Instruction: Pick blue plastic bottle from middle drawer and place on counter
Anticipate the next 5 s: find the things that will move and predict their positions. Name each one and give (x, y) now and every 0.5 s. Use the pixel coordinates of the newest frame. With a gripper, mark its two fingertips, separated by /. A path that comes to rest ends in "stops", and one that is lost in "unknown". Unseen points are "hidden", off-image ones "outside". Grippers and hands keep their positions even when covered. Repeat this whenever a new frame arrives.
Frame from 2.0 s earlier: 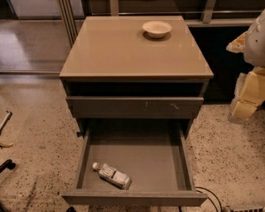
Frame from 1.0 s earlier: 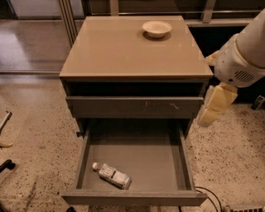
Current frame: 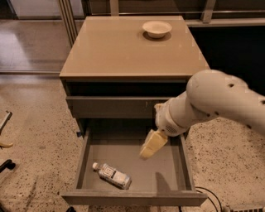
robot gripper with yellow fingers: (143, 157)/(156, 107) (127, 169)/(143, 121) (125, 165)/(143, 119) (121, 164)/(139, 120) (112, 164)/(128, 126) (102, 163)/(116, 131) (94, 169)/(108, 140) (94, 176)/(109, 149) (98, 178)/(113, 156) (105, 180)/(115, 165) (113, 179)/(118, 169)

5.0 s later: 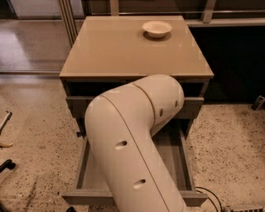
clear plastic bottle with white cap: hidden hidden hidden hidden (113, 133) (112, 132) (112, 132) (124, 115) (132, 89) (131, 62) (121, 39)
robot gripper with yellow fingers: (113, 179)/(118, 169) (117, 168)/(123, 158) (122, 157)/(128, 145) (113, 149)/(118, 136) (104, 142)/(109, 126) (104, 142)/(108, 125) (104, 142)/(107, 124) (114, 125)/(117, 106) (120, 100)/(124, 78) (118, 73)/(123, 51) (108, 50)/(115, 27)

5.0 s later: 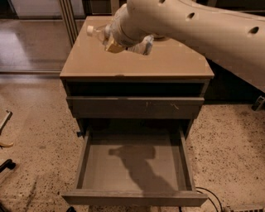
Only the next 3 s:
clear plastic bottle with white cap: (121, 39) (115, 38) (128, 41) (116, 40) (113, 37) (114, 33) (115, 28)
robot gripper with yellow fingers: (108, 50)/(115, 27) (103, 49)/(108, 26) (116, 53)/(120, 30) (107, 52)/(108, 29) (106, 49)/(104, 27) (109, 46)/(104, 24) (112, 42)/(104, 21)

